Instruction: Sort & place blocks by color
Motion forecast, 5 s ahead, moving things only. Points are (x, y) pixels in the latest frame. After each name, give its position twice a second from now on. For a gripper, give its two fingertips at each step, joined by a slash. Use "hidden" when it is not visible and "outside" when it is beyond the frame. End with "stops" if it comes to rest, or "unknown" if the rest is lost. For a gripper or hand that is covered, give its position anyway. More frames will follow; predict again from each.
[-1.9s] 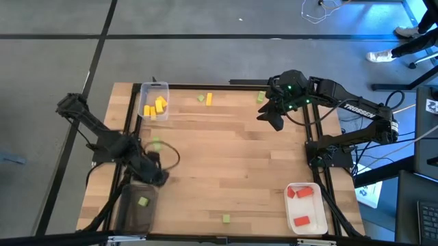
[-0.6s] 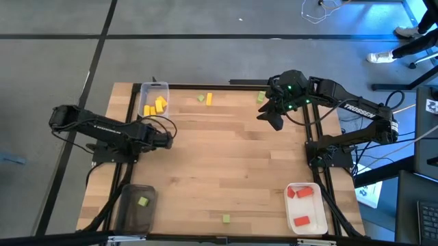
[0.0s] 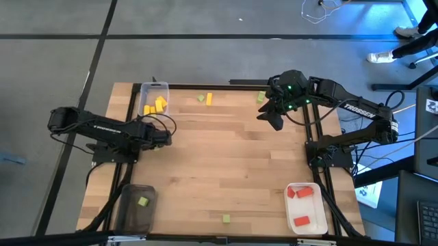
long green block: (157, 143) hidden hidden (131, 213) (138, 223) (140, 221) stops
robot's left gripper: (153, 146)/(158, 146) (163, 145)/(168, 146) (159, 175)/(162, 178) (133, 213)/(137, 217) (139, 221)/(143, 225) (141, 219)/(147, 224) (157, 182)/(165, 184) (175, 142)/(181, 144) (185, 112)/(190, 115) (192, 89)/(196, 93) (195, 90)/(199, 94)
robot's right gripper: (257, 118)/(259, 112) (257, 118)/(259, 112) (257, 118)/(259, 112) (258, 122)/(258, 115) (258, 122)/(258, 115) (258, 122)/(258, 115) (256, 120)/(256, 113) (256, 119)/(256, 112) (254, 117)/(254, 110) (253, 111)/(255, 104) (252, 110)/(255, 103)

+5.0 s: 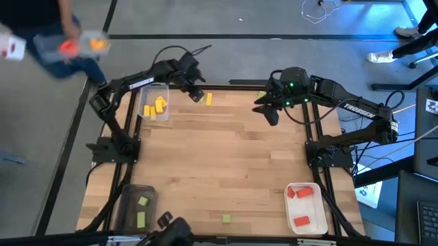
robot's left gripper: (195, 90)/(199, 94) (201, 93)/(200, 100) (203, 94)/(200, 100) (205, 93)/(201, 99) (205, 95)/(201, 101) (204, 97)/(200, 102) (202, 91)/(201, 97) (200, 91)/(200, 97) (197, 94)/(198, 99) (200, 92)/(200, 98) (201, 92)/(202, 97)

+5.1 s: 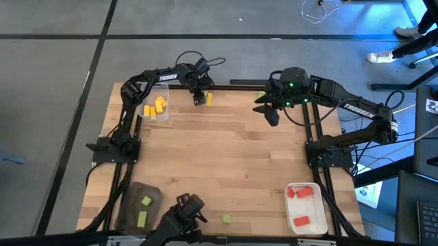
small green cube: (205, 94) hidden hidden hidden hidden hidden hidden hidden hidden hidden (144, 221)
robot's left gripper: (201, 93)/(202, 98) (203, 89)/(205, 94) (204, 90)/(208, 94) (202, 89)/(207, 93) (203, 91)/(207, 96) (204, 93)/(205, 94) (200, 95)/(201, 97) (181, 127)/(181, 129) (158, 174)/(159, 177) (141, 208)/(142, 210) (142, 205)/(144, 209)

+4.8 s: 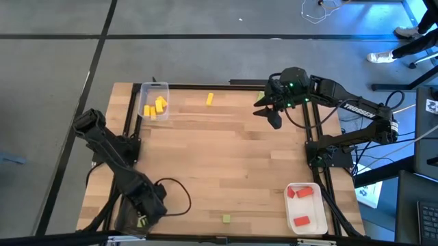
small green cube: (144, 221) hidden (151, 209) stops
robot's left gripper: (142, 209)/(143, 212) (143, 204)/(145, 208) (160, 183)/(163, 187) (166, 155)/(169, 159) (171, 149)/(174, 152) stops
robot's right gripper: (253, 114)/(254, 106) (253, 114)/(254, 106) (257, 105)/(261, 100) (251, 106)/(256, 101) (258, 100)/(263, 95) (259, 105)/(262, 99) (258, 103)/(261, 97) (258, 101)/(261, 96) (258, 103)/(261, 98) (257, 102)/(257, 101) (240, 120)/(239, 119)

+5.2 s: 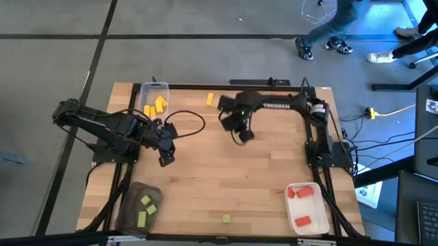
robot's left gripper: (174, 144)/(175, 148) (177, 145)/(176, 150) (178, 147)/(177, 152) (178, 149)/(177, 154) (179, 149)/(178, 154) (184, 148)/(182, 153) (202, 150)/(199, 154) (222, 158)/(218, 160) (224, 162)/(220, 163) stops
robot's right gripper: (235, 134)/(235, 133) (231, 158)/(229, 157) (230, 166)/(229, 165) (235, 166)/(230, 165) (234, 165)/(229, 163) (236, 156)/(230, 152) (255, 141)/(250, 136) (263, 137)/(258, 132) stops

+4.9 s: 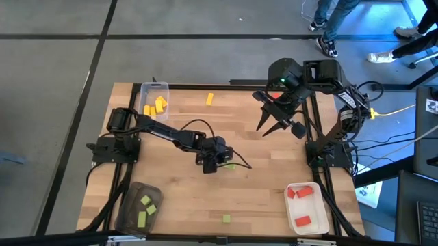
green arch block: (229, 164) (234, 165) (233, 168) (233, 170) (233, 172) (234, 172) (235, 172) (232, 168) (222, 159) (191, 162) (159, 188)
robot's left gripper: (226, 163)/(223, 163) (228, 161)/(224, 162) (231, 161)/(228, 161) (240, 155)/(236, 158) (238, 168)/(235, 172) (239, 166)/(237, 170) (237, 166)/(235, 170) (235, 166)/(234, 169) (221, 155)/(220, 156) (186, 157)/(186, 159) (160, 177)/(160, 179)
robot's right gripper: (263, 136)/(257, 131) (263, 136)/(257, 131) (263, 136)/(257, 131) (263, 136)/(257, 131) (263, 136)/(257, 131) (263, 136)/(257, 131) (263, 136)/(257, 131) (263, 136)/(257, 131) (262, 136)/(257, 131) (262, 135)/(256, 129) (259, 127)/(254, 122)

